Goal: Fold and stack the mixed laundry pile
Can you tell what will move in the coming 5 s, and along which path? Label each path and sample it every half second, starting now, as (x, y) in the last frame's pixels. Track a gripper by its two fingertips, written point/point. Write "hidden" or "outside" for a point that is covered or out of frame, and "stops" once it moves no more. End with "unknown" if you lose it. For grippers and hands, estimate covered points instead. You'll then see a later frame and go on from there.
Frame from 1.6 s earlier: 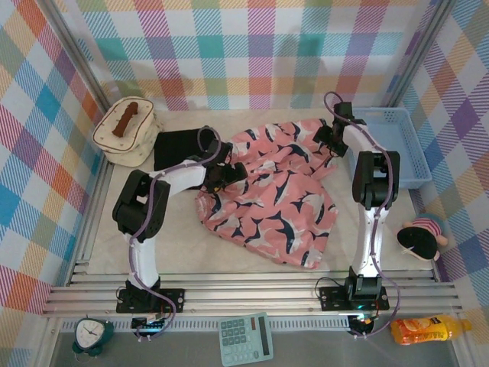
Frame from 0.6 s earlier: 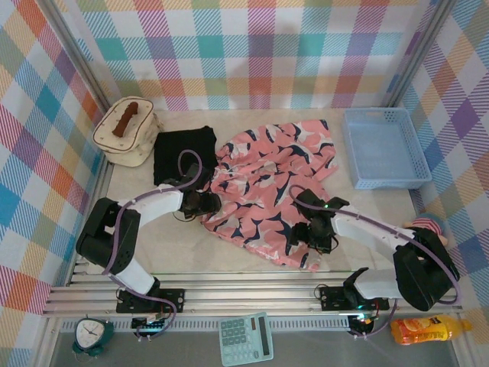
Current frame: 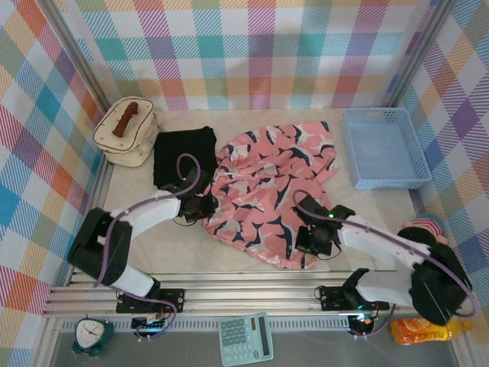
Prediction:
pink shark-print shorts: (275, 193) (278, 175) (281, 157) (278, 158) (275, 158) (278, 164) (291, 192) (290, 197) (291, 197) (294, 193) (294, 193)
robot's left gripper: (207, 212)/(208, 212) (212, 176)/(212, 175) (208, 156)/(221, 148) (207, 154)/(229, 142) (248, 166)/(248, 166) (247, 175)/(247, 175) (253, 221)/(262, 219) (214, 193)/(235, 188) (219, 190)/(222, 189) (217, 169)/(235, 165) (217, 170)/(232, 167)
robot's right gripper: (304, 250)/(305, 250) (318, 192)/(319, 193) (304, 95)/(320, 103) (308, 130)/(327, 139) (296, 162)/(303, 166) (314, 173)/(322, 178) (325, 199)/(336, 205) (315, 180)/(328, 192) (321, 178)/(321, 178) (321, 126)/(331, 132) (312, 151)/(324, 158)

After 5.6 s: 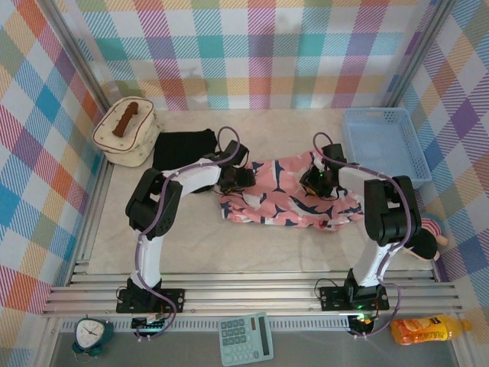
pink shark-print shorts: (293, 192) (288, 192) (291, 192) (294, 190) (274, 183) (254, 184) (255, 184) (263, 185) (268, 187) stops
robot's left gripper: (232, 185)/(249, 182) (212, 182)/(237, 177) (222, 200)/(240, 197) (238, 193)/(239, 193) (224, 173)/(226, 173) (204, 161)/(206, 162) (206, 158)/(208, 159) (231, 156)/(233, 157) (270, 165)/(297, 174) (234, 171)/(241, 171) (252, 188)/(252, 188)
robot's right gripper: (303, 183)/(310, 189) (305, 175)/(318, 182) (310, 176)/(324, 183) (293, 187)/(301, 190) (264, 191)/(264, 191) (237, 185)/(241, 186) (294, 183)/(305, 190) (294, 195)/(299, 198) (292, 193)/(300, 198) (311, 179)/(321, 183) (289, 191)/(291, 193)

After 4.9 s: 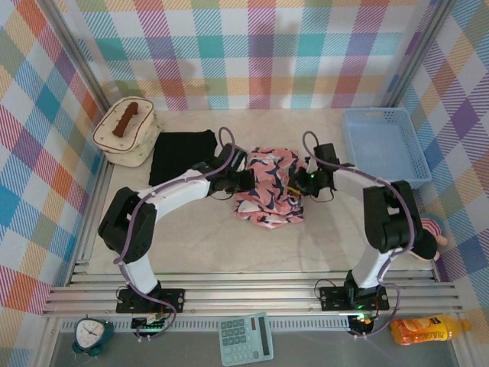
pink shark-print shorts: (271, 187) (269, 185) (274, 192) (271, 194) (267, 192) (265, 191) (266, 190) (264, 190) (264, 189) (266, 189) (253, 168)
robot's left gripper: (253, 184)/(253, 184) (255, 209)/(255, 209) (266, 191)/(280, 188) (249, 189)/(255, 187) (239, 195)/(246, 194) (235, 192)/(248, 188) (231, 205)/(242, 202) (217, 172)/(242, 170) (221, 186)/(243, 185) (240, 191)/(249, 190) (237, 158)/(237, 158)
robot's right gripper: (289, 185)/(291, 187) (283, 174)/(287, 177) (279, 149)/(284, 152) (280, 200)/(283, 202) (287, 194)/(291, 197) (282, 197)/(286, 200) (291, 206)/(296, 210) (294, 182)/(316, 191) (285, 192)/(307, 199) (285, 193)/(291, 195) (273, 166)/(273, 167)

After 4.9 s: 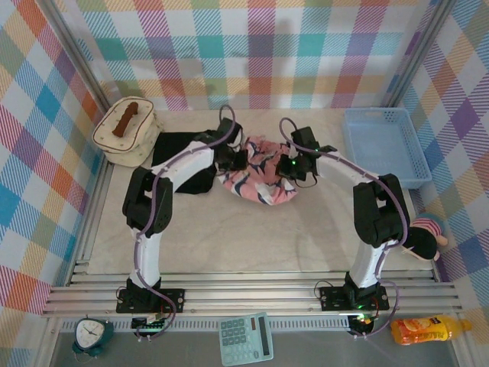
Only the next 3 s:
pink shark-print shorts: (260, 171) (209, 147) (189, 144) (184, 151) stops
robot's left gripper: (242, 166)/(242, 166) (189, 139)/(189, 139) (157, 149)/(157, 149) (137, 154)/(162, 146) (138, 182)/(162, 171) (147, 185)/(171, 178) (154, 184)/(179, 180)
robot's right gripper: (277, 173)/(278, 174) (233, 138)/(233, 139) (202, 148)/(203, 149) (213, 140)/(233, 148) (287, 162)/(311, 158) (313, 171)/(338, 166) (318, 180)/(343, 177)

